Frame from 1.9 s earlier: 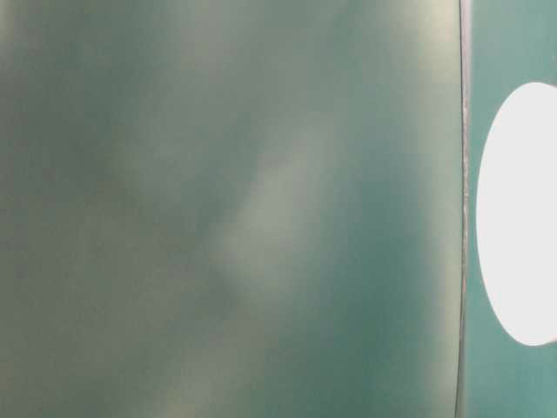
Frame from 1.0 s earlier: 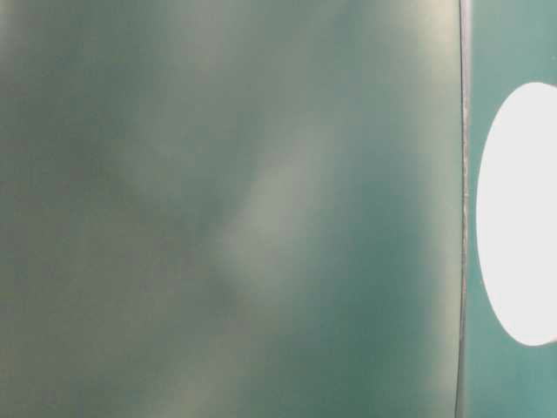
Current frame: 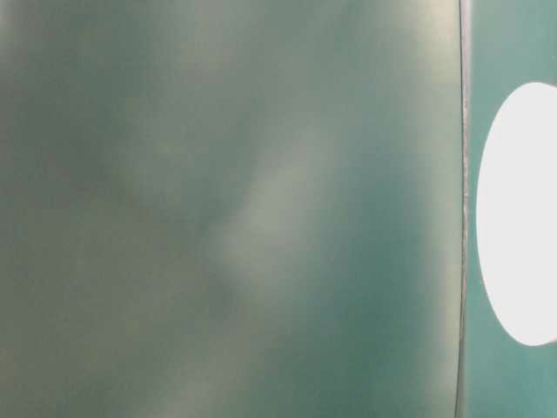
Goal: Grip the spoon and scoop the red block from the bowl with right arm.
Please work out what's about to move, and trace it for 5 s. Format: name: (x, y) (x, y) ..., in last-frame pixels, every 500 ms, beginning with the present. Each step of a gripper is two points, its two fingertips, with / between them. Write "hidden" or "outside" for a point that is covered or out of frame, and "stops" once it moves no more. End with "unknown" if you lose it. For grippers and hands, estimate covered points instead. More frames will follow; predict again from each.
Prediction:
red plastic spoon: hidden hidden hidden hidden hidden (485, 61) (435, 94) (386, 127) (421, 138) (475, 135) (506, 150)
black robot gripper: outside outside outside outside outside outside outside (347, 71)/(339, 79) (375, 98)/(369, 104) (418, 103)/(414, 108) (447, 119)/(443, 124)

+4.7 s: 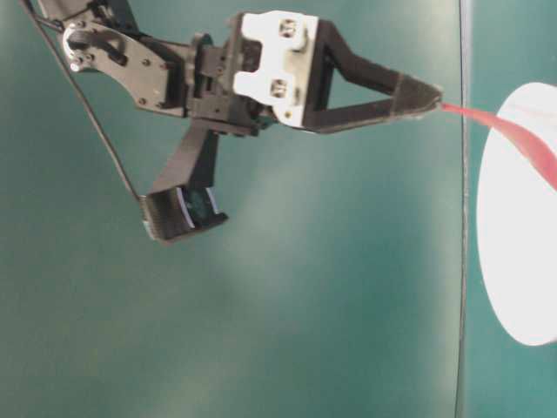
red plastic spoon: (502, 130) (509, 164) (516, 198) (515, 220) (501, 223) (502, 215) (484, 204) (475, 180) (502, 147) (514, 155) (523, 171)
orange-red block: hidden hidden hidden (544, 290) (533, 290) (532, 286) hidden hidden hidden hidden hidden
black robot gripper: (440, 99)/(435, 104) (452, 132)/(449, 137) (464, 165)/(462, 169) (467, 186)/(465, 190) (453, 188)/(451, 192) (452, 178)/(449, 182) (439, 164)/(435, 169) (425, 140)/(420, 145) (444, 116)/(441, 121) (462, 128)/(459, 133) (479, 147)/(476, 151)

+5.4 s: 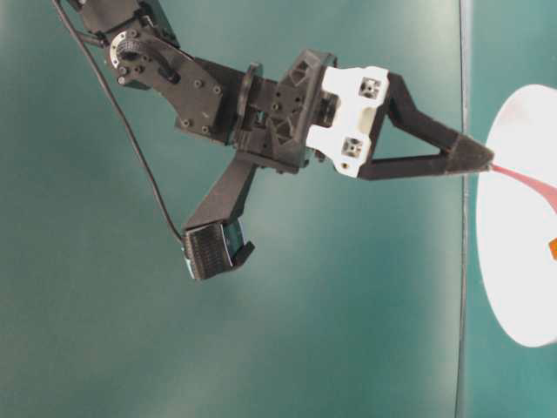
red plastic spoon: (530, 183) (521, 210) (513, 223) (493, 229) (493, 230) (493, 231) (500, 233) (504, 234) (496, 237) (459, 242) (423, 237)
orange-red block: (555, 248) (542, 269) (538, 279) (521, 291) (521, 293) (521, 296) (525, 295) (526, 298) (516, 305) (473, 308) (431, 296)
black robot gripper: (492, 161)/(489, 165) (476, 179)/(474, 183) (466, 193)/(464, 196) (444, 200)/(442, 202) (446, 200)/(444, 202) (447, 200)/(446, 202) (454, 200)/(453, 202) (458, 198)/(456, 201) (453, 197)/(451, 201) (425, 197)/(421, 201) (397, 188)/(389, 194)

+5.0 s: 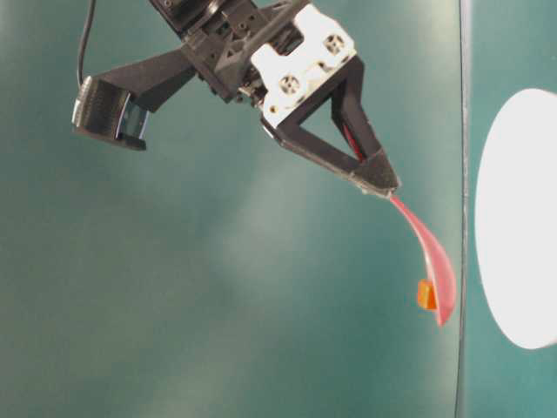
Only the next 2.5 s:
red plastic spoon: (422, 237) (361, 231) (322, 180) (303, 174) (303, 168) (305, 167)
orange-red block: (430, 295) (365, 289) (324, 237) (304, 232) (304, 225) (306, 224)
black robot gripper: (396, 188)/(388, 193) (340, 180)/(330, 186) (299, 121)/(288, 129) (278, 112)/(268, 121) (278, 107)/(267, 115) (280, 106)/(270, 115)

